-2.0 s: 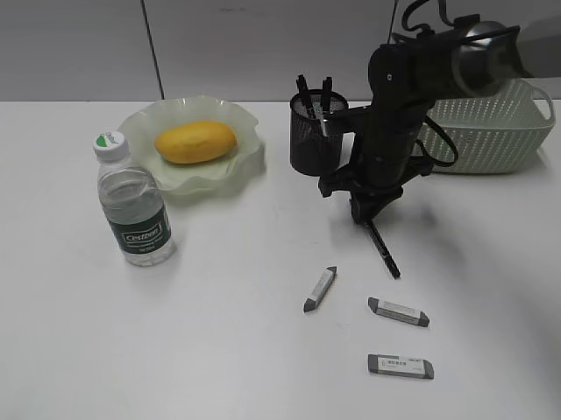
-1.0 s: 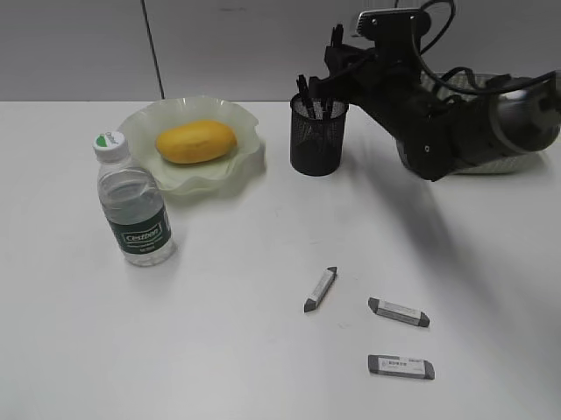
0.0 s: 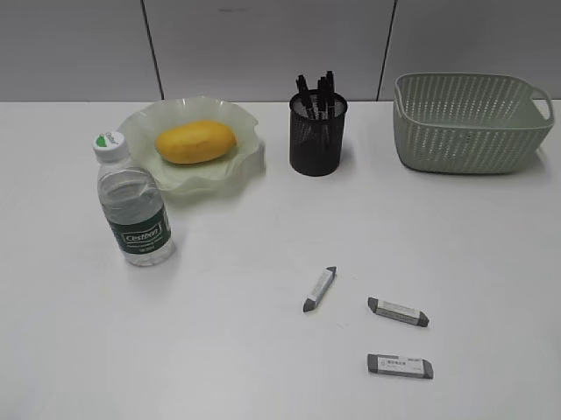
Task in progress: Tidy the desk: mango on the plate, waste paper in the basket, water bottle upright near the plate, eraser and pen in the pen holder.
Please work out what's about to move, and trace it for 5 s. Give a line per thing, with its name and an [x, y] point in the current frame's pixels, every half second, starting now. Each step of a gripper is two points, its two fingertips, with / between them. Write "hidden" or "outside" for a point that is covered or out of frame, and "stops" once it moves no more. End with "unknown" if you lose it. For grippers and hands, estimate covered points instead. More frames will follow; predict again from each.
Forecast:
robot's left gripper: outside outside [102, 160]/[123, 176] [303, 238]/[338, 262] [323, 267]/[327, 271] [329, 13]/[335, 14] [316, 58]/[327, 61] [274, 48]/[293, 53] outside outside outside

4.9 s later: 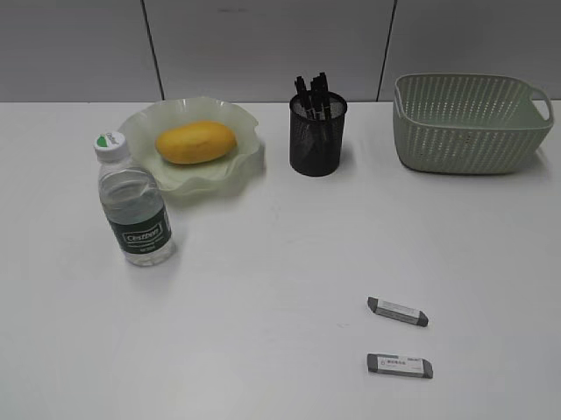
grey and white eraser: [398, 312] [398, 312] [392, 298] [381, 276] hidden hidden hidden hidden hidden hidden hidden
robot's left gripper: outside outside outside outside outside outside outside outside [163, 152]/[181, 169] [352, 320]/[362, 363] [400, 359]/[406, 395]
robot's right gripper: outside [412, 261]/[435, 243] [393, 318]/[409, 293] [335, 116]/[342, 112] [309, 65]/[316, 63] [323, 90]/[358, 75] outside outside stops

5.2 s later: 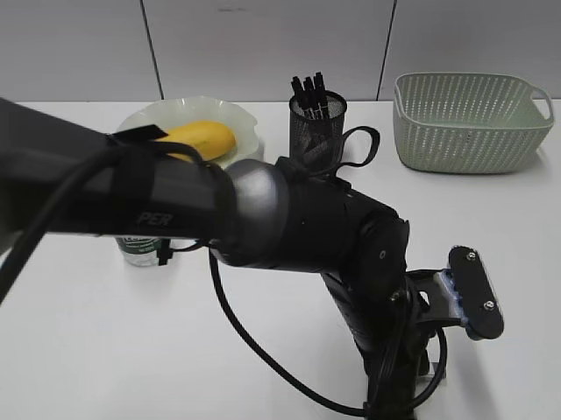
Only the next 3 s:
robot's left gripper: [408, 368]/[411, 383] [372, 39]/[383, 44] [320, 73]/[329, 76] [305, 64]/[328, 70] [294, 56]/[305, 60] [6, 210]/[33, 241] outside

